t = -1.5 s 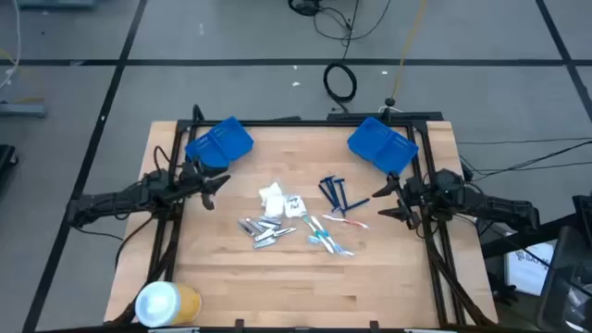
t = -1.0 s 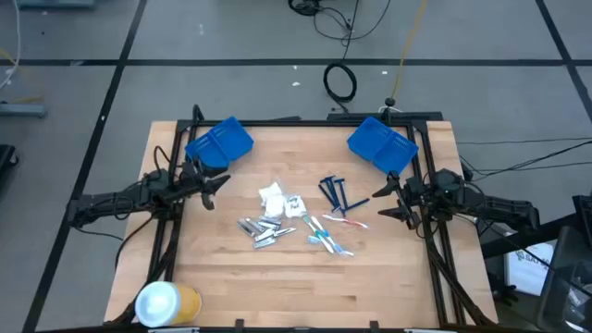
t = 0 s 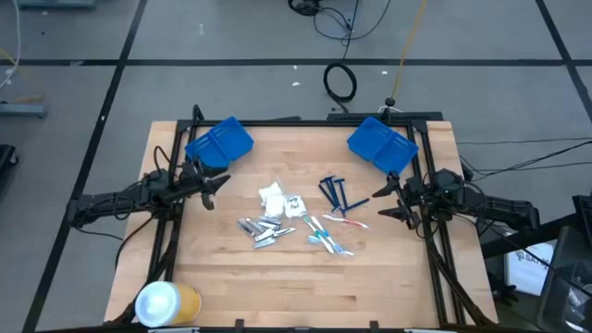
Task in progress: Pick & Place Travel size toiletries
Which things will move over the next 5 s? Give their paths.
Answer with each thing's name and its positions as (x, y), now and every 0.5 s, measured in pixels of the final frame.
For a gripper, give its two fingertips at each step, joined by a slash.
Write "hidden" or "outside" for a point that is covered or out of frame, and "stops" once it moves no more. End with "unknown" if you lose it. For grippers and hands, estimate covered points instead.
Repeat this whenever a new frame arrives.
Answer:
robot's right gripper: (376, 214)/(370, 200) (376, 214)/(370, 200) (376, 214)/(370, 200) (376, 214)/(370, 200) (376, 214)/(370, 200) (376, 214)/(370, 200) (376, 214)/(370, 200) (376, 214)/(370, 200) (378, 207)/(371, 194) (374, 192)/(372, 179) (358, 197)/(358, 184)

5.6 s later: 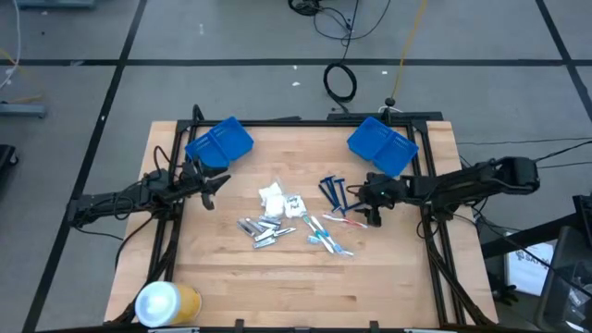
dark blue razor: (351, 205) (351, 205) (355, 194) (377, 171) (392, 159) (395, 156) stops
robot's right gripper: (354, 210)/(354, 197) (354, 207)/(354, 203) (352, 199)/(352, 197) (372, 158)/(373, 157) (396, 153)/(398, 153) (398, 151)/(400, 151) (399, 150)/(401, 150) (397, 148)/(399, 148) (392, 150)/(402, 149) (386, 148)/(398, 145) (385, 146)/(396, 144)

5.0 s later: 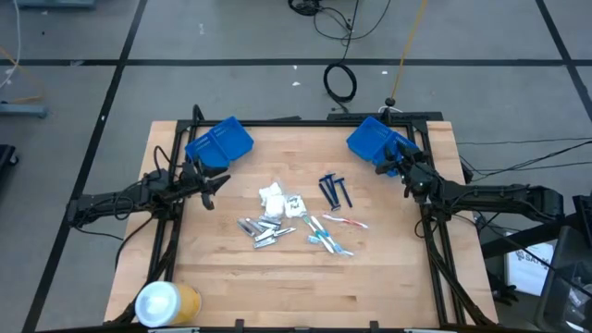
robot's right gripper: (385, 146)/(396, 144) (384, 145)/(396, 143) (371, 158)/(380, 151) (362, 164)/(369, 156) (341, 188)/(348, 180) (341, 191)/(350, 185) (344, 190)/(348, 187) (346, 189)/(347, 188) (351, 173)/(351, 173) (350, 178)/(352, 175) (357, 188)/(359, 176)

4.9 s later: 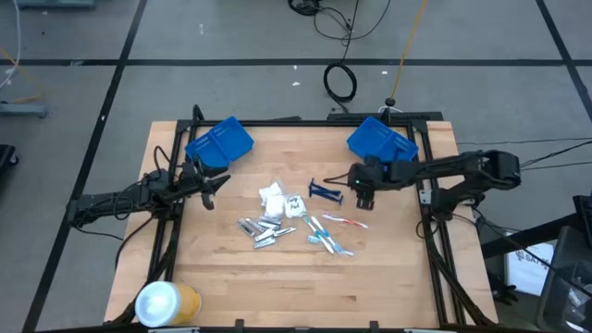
dark blue razor: hidden hidden hidden (360, 178) (384, 163) (388, 162) stops
robot's right gripper: (357, 189)/(359, 177) (358, 192)/(358, 184) (358, 191)/(358, 190) (352, 173)/(352, 173) (385, 138)/(386, 138) (392, 146)/(393, 146) (391, 148)/(398, 148) (361, 144)/(368, 139) (339, 179)/(343, 171) (327, 189)/(330, 181) (323, 192)/(325, 183)

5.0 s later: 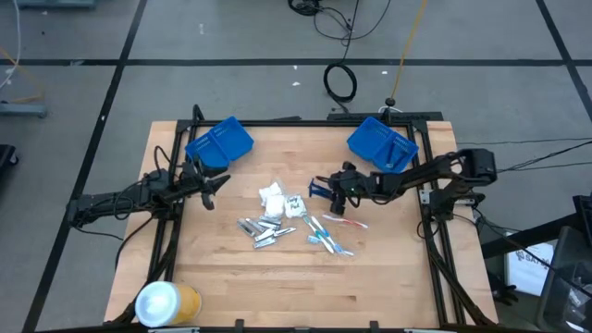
dark blue razor: (325, 188) (325, 188) (327, 185) (327, 185) (325, 183) (329, 175) (335, 162) (349, 153) (384, 154) (397, 154) (398, 155)
robot's right gripper: (323, 192)/(325, 183) (325, 193)/(327, 186) (327, 191)/(327, 190) (326, 190)/(326, 189) (325, 190)/(326, 189) (322, 188)/(323, 187) (322, 179)/(322, 178) (351, 155)/(352, 155) (377, 154)/(378, 154) (394, 159)/(395, 159) (397, 155)/(401, 155)

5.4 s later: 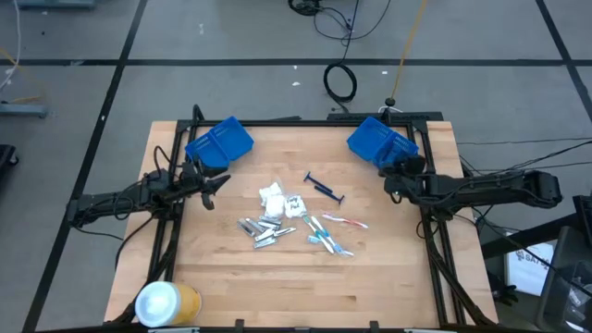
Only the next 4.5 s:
dark blue razor: (329, 194) (329, 194) (329, 194) (329, 194) (328, 194) (327, 196) (336, 174) (360, 163) (387, 156) (394, 154)
robot's right gripper: (395, 154)/(402, 155) (348, 168)/(351, 163) (326, 191)/(330, 185) (326, 198)/(329, 192) (330, 204)/(332, 198) (332, 203)/(332, 202) (331, 181)/(332, 180) (376, 153)/(378, 153) (394, 158)/(395, 158) (393, 158)/(399, 158)

